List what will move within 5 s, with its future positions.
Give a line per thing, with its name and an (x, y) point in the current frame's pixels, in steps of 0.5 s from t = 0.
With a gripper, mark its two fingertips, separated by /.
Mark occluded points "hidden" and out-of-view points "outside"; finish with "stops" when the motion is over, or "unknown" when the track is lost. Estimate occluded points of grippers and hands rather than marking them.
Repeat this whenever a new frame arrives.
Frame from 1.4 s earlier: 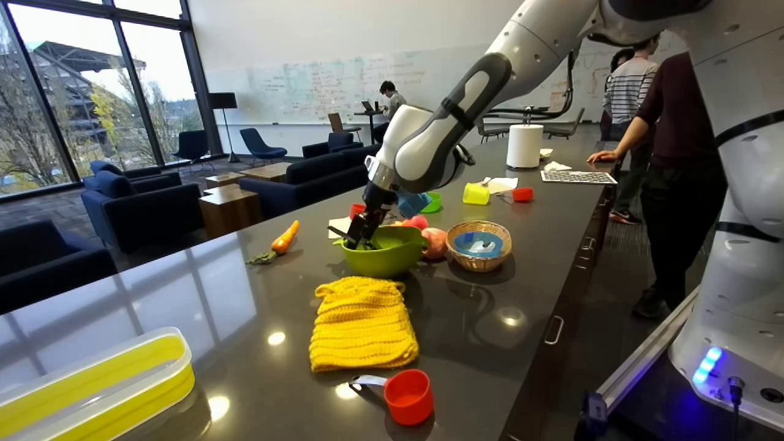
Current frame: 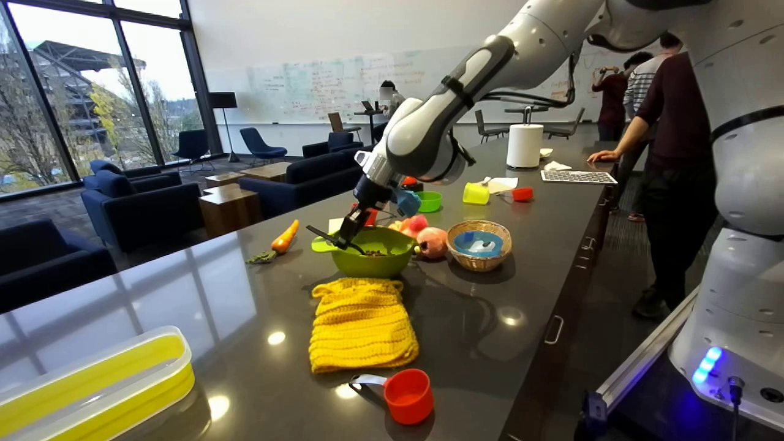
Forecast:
black ladle: (347, 246) (349, 244) (351, 242) (352, 237) (351, 226) (350, 215) (358, 217) (366, 220) (375, 223) (348, 202) (345, 207)
gripper: (342, 249)/(338, 252) (348, 233)/(347, 235) (353, 236)/(353, 238) (342, 241)/(344, 244) (324, 213)/(328, 216) (337, 212)/(344, 213) (359, 211)/(368, 209) (375, 214)/(385, 210) (355, 209)/(364, 203) (328, 191)/(338, 186) (327, 196)/(334, 192)

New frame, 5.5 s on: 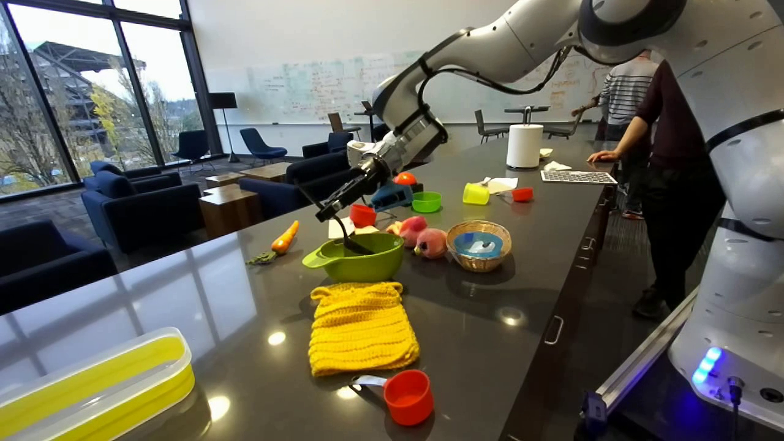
black ladle: (338, 225) (337, 234) (336, 242) (334, 247) (331, 251) (333, 244) (333, 249) (329, 250) (333, 249) (330, 257) (330, 255)
gripper: (320, 218)/(325, 216) (314, 235)/(318, 235) (327, 246)/(330, 248) (328, 255)/(332, 257) (323, 259)/(326, 261) (327, 250)/(329, 253) (327, 254)/(329, 257) (323, 257)/(325, 260) (330, 254)/(332, 257) (342, 252)/(347, 259) (342, 211)/(356, 227)

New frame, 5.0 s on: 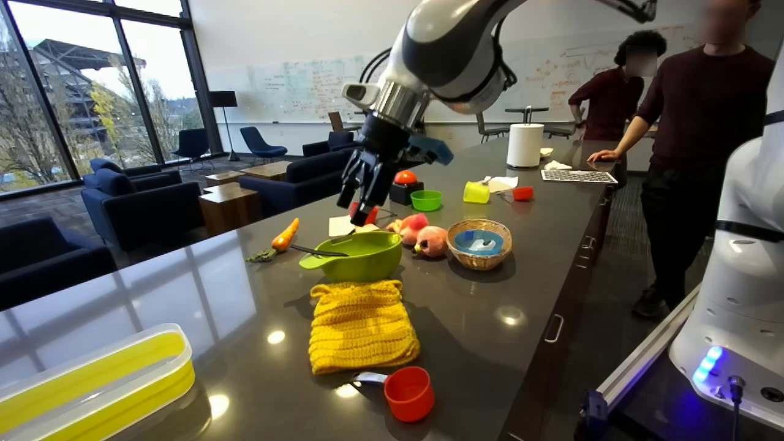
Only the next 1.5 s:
gripper: (342, 211)/(356, 227) (380, 124)/(381, 140) (438, 120)/(432, 137) (449, 153)/(445, 167)

